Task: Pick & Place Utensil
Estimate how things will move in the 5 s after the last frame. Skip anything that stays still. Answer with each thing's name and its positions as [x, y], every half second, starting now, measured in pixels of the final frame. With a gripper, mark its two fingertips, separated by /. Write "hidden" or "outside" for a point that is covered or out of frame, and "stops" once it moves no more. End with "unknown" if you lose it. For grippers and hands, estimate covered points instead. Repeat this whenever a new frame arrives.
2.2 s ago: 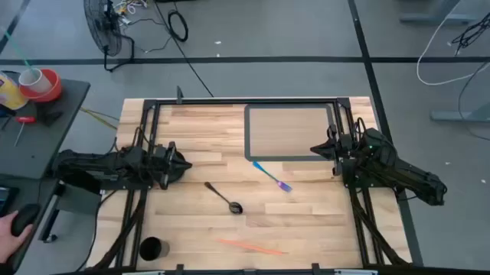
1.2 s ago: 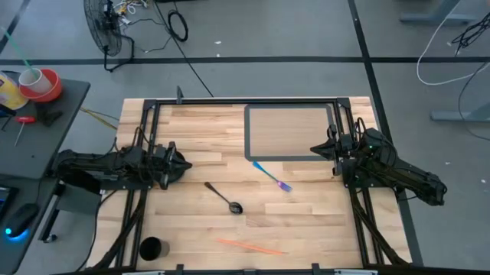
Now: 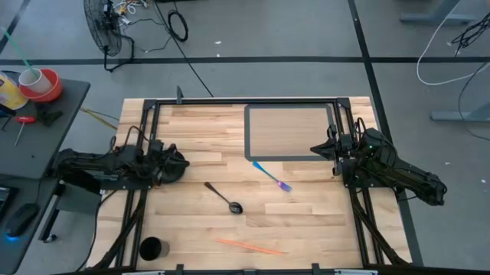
black bowl: [168, 167] [168, 167] [168, 167] [168, 167] [168, 167] [168, 167] [168, 167] [168, 167] [167, 167] [168, 168] [182, 173]
robot's left gripper: [190, 164]/[190, 164] [190, 167]/[190, 167] [195, 198]/[194, 199] [195, 204]/[195, 204] [169, 180]/[175, 186] [172, 177]/[179, 184] [173, 176]/[179, 184] [173, 174]/[180, 181] [172, 178]/[179, 184] [175, 183]/[175, 183] [192, 193]/[192, 193]

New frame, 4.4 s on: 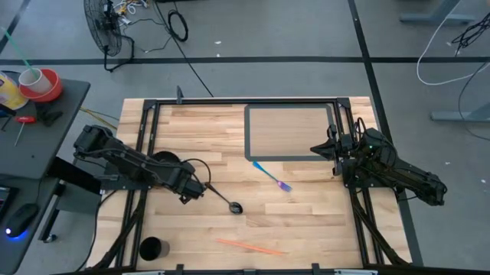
black bowl: [165, 167] [179, 172] [195, 178] [210, 184] [223, 190] [224, 189] [227, 189] [230, 187] [233, 185] [237, 184] [240, 183]
robot's left gripper: [175, 182]/[175, 182] [190, 191]/[190, 192] [199, 197]/[199, 197] [218, 207]/[218, 207] [215, 209]/[215, 209] [215, 208]/[215, 208] [218, 208]/[217, 209] [221, 205]/[221, 205] [224, 203]/[223, 203] [232, 197]/[232, 198] [237, 195]/[236, 196]
robot's right gripper: [310, 149]/[310, 149] [310, 149]/[310, 149] [311, 147]/[311, 146] [322, 129]/[322, 129] [290, 148]/[290, 148] [256, 177]/[257, 174] [242, 178]/[246, 170] [239, 177]/[242, 169] [241, 173]/[243, 168] [246, 169]/[247, 168] [247, 168]/[247, 168]

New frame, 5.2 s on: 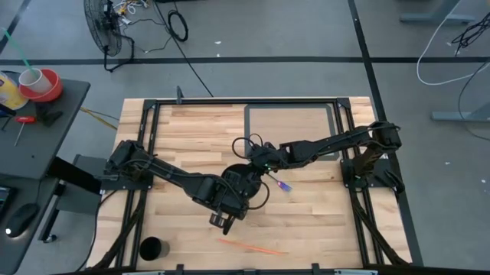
black bowl: [241, 183] [241, 183] [244, 183] [263, 161] [281, 132] [291, 124] [292, 124] stops
robot's left gripper: [237, 195]/[236, 196] [235, 189]/[233, 197] [214, 186]/[213, 195] [209, 196]/[209, 206] [214, 208]/[217, 217] [217, 208]/[221, 217] [217, 208]/[221, 217] [217, 210]/[220, 219] [217, 211]/[220, 220] [200, 232]/[201, 243] [159, 260]/[162, 270]
robot's right gripper: [247, 169]/[247, 169] [248, 169]/[248, 169] [248, 168]/[248, 168] [274, 146]/[274, 146] [300, 122]/[300, 122] [307, 123]/[307, 123] [309, 122]/[309, 122] [309, 123]/[310, 123] [309, 125]/[316, 125] [281, 136]/[288, 132] [244, 187]/[246, 174]

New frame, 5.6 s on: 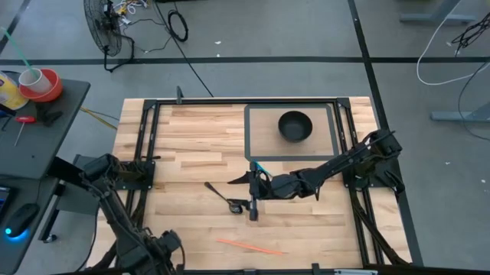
black cup: hidden hidden hidden hidden hidden [207, 217] [204, 218] [194, 214] stops
robot's left gripper: [157, 254]/[163, 265] [155, 255]/[158, 261] [157, 257]/[157, 258] [166, 252]/[166, 252] [185, 237]/[185, 238] [197, 225]/[197, 225] [195, 222]/[195, 230] [186, 212]/[187, 225] [168, 220]/[171, 232] [170, 221]/[173, 232] [176, 220]/[179, 230]
robot's right gripper: [227, 201]/[228, 184] [228, 201]/[228, 185] [227, 198]/[228, 182] [227, 198]/[228, 182] [228, 200]/[228, 184] [237, 217]/[235, 201] [229, 225]/[227, 203] [213, 226]/[212, 203] [208, 223]/[206, 201] [208, 226]/[205, 205] [199, 228]/[196, 206]

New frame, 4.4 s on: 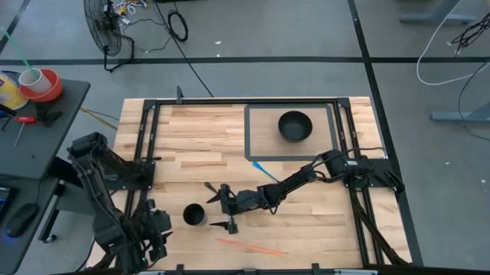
black cup: [195, 215] [195, 215] [194, 214] [202, 209] [201, 212] [230, 185] [265, 153] [313, 106] [328, 94] [329, 95] [330, 98]
robot's left gripper: [170, 221]/[173, 232] [175, 222]/[178, 232] [182, 215]/[185, 224] [191, 208]/[194, 217] [182, 216]/[184, 226] [181, 218]/[183, 227] [179, 223]/[180, 233] stops
robot's right gripper: [209, 225]/[206, 204] [200, 229]/[197, 207] [199, 226]/[196, 205] [197, 226]/[195, 205] [199, 224]/[196, 209] [209, 220]/[205, 202] [253, 155]/[260, 140] [298, 106]/[312, 103] [314, 97]/[327, 99] [318, 95]/[330, 101] [319, 99]/[330, 105]

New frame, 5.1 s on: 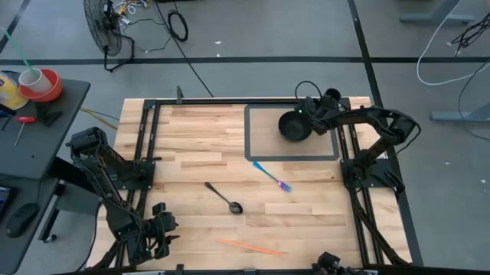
black cup: [331, 99] [333, 103] [326, 99] [306, 94] [281, 100] [244, 143] [230, 163] [230, 163] [230, 163] [230, 166] [229, 169]
robot's right gripper: [320, 100]/[331, 106] [322, 104]/[333, 110] [319, 100]/[330, 106] [310, 96]/[323, 99] [266, 103]/[279, 97] [229, 157]/[237, 146] [221, 171]/[228, 160] [222, 170]/[229, 158] [220, 174]/[229, 158] stops

